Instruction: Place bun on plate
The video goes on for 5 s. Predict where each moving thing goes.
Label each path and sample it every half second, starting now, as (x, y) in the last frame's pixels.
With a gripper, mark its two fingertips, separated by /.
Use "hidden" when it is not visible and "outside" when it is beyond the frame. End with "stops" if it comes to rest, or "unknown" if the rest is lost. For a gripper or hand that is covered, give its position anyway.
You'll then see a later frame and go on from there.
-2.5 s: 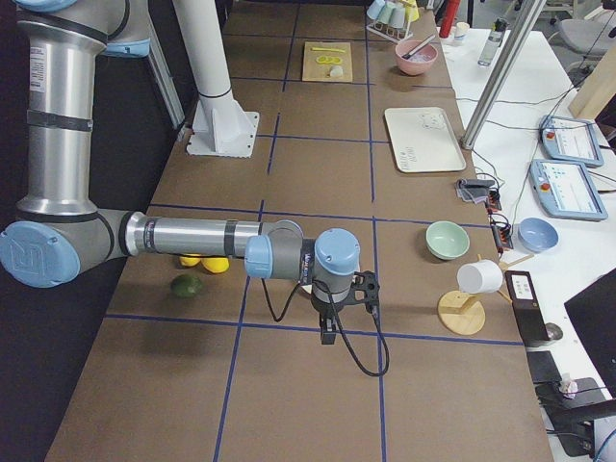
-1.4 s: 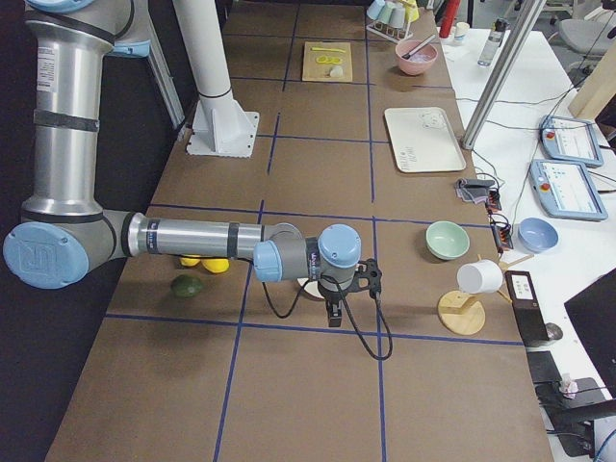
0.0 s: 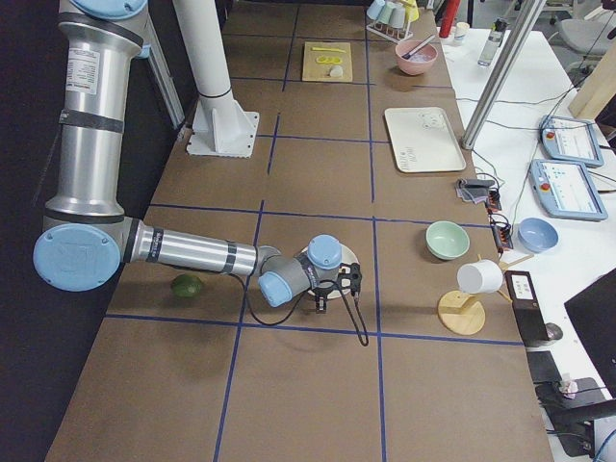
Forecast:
cream round plate: (327, 271) (330, 245) (333, 219) (338, 171) (337, 140) (333, 128) stops
left gripper: (321, 312)/(321, 305) (330, 282)/(330, 276) (338, 253)/(338, 247) (342, 199)/(342, 194) (338, 163)/(338, 159) (331, 149)/(331, 145) (335, 160)/(335, 154) (362, 195)/(366, 191) (378, 237)/(383, 232) (362, 288)/(367, 283) (314, 344)/(315, 339)

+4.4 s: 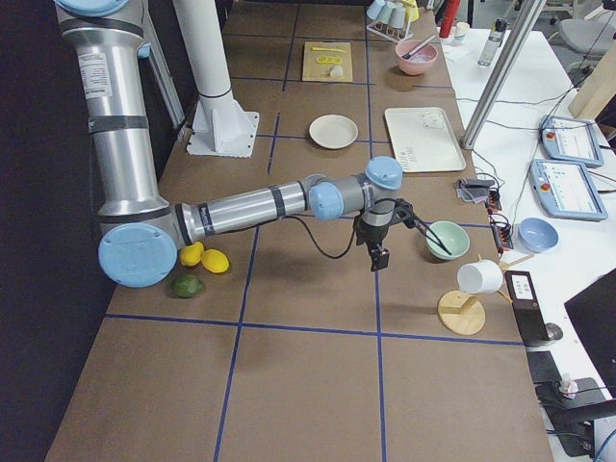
small white bun: (336, 71) (336, 71) (336, 71) (336, 71) (336, 71) (336, 71) (336, 71) (335, 82) (333, 103) (330, 124) (329, 134)
left gripper: (376, 271)/(383, 267) (328, 328)/(330, 322) (309, 350)/(309, 344) stops
right gripper: outside outside outside (341, 41)/(341, 37) (340, 57)/(340, 53) (337, 65)/(338, 61) (335, 72)/(336, 68) (333, 87)/(334, 83) (332, 108)/(332, 103) (330, 130)/(330, 124) (329, 136)/(329, 131)

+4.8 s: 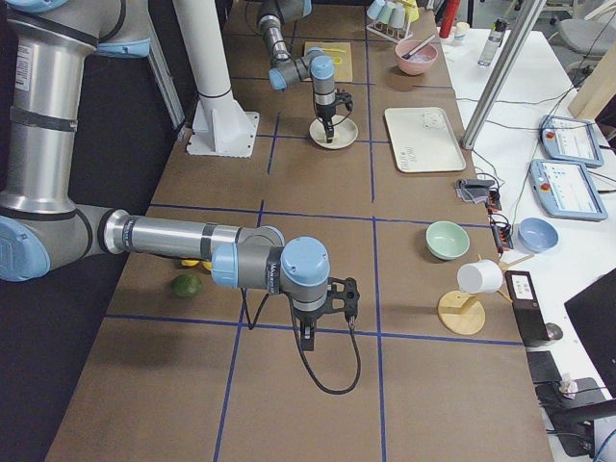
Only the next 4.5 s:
right gripper: (329, 142)/(329, 136) (330, 130)/(330, 125) (330, 118)/(330, 113) (332, 79)/(332, 75) (338, 30)/(338, 26) outside outside outside outside outside

